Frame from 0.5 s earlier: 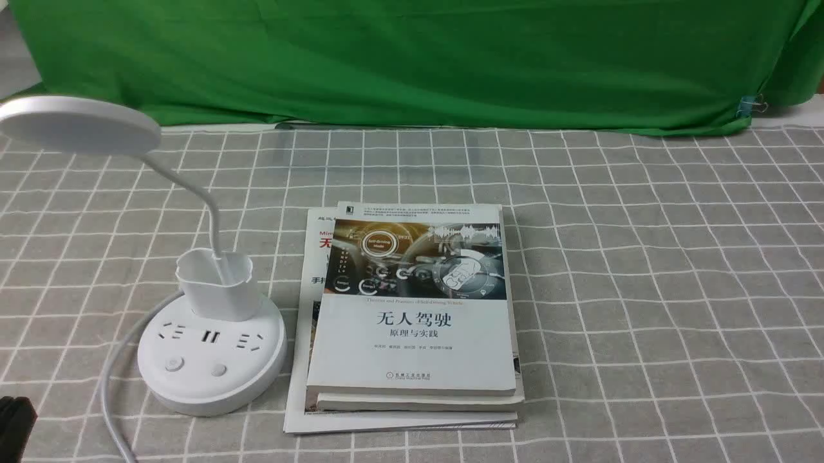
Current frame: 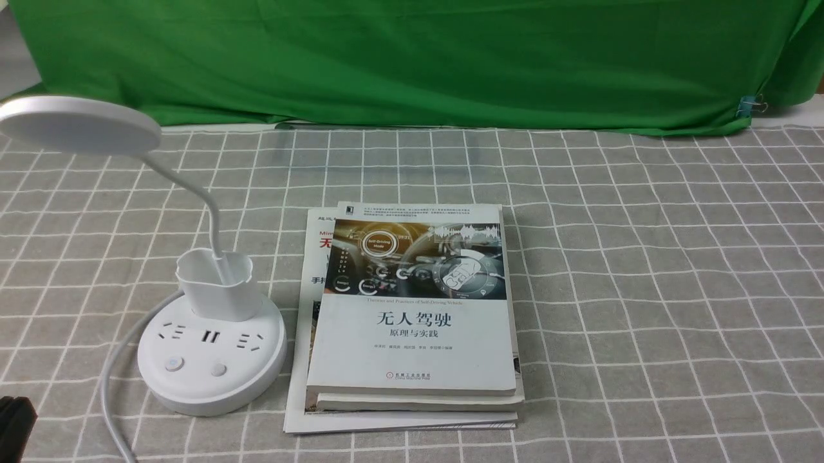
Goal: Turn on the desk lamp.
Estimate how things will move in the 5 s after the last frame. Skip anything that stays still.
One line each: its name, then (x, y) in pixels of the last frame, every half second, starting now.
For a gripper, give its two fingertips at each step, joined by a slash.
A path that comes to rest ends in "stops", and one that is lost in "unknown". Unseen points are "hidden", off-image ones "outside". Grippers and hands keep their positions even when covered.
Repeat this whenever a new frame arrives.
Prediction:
robot's left gripper: (12, 412)/(15, 413) (12, 412)/(15, 413) outside outside (12, 320)/(15, 320) (125, 361)/(127, 360) (210, 354)/(212, 354) (225, 359)/(227, 360) (235, 358)/(237, 358) (213, 339)/(215, 340) (213, 366)/(215, 367)

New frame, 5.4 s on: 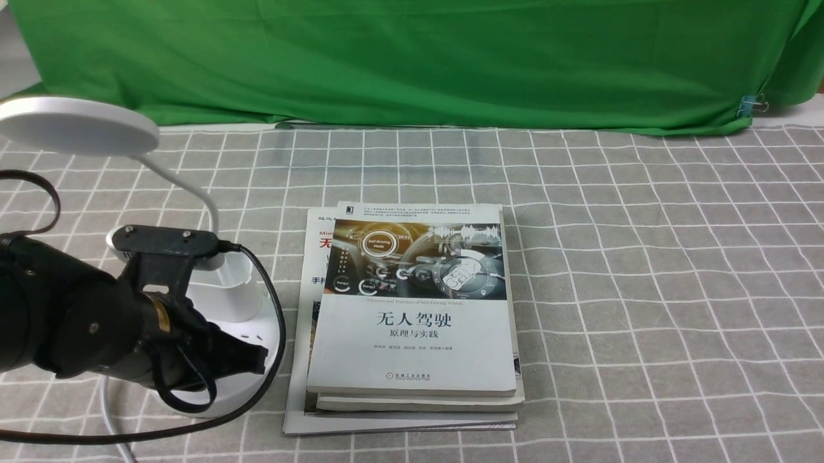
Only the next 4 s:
robot's left gripper: (214, 364)/(216, 364) (216, 368)/(218, 369) (216, 366)/(218, 366) (144, 382)/(147, 383) (27, 345)/(29, 346) (34, 352)/(37, 353) (20, 399)/(23, 399) (38, 417)/(41, 417) unknown

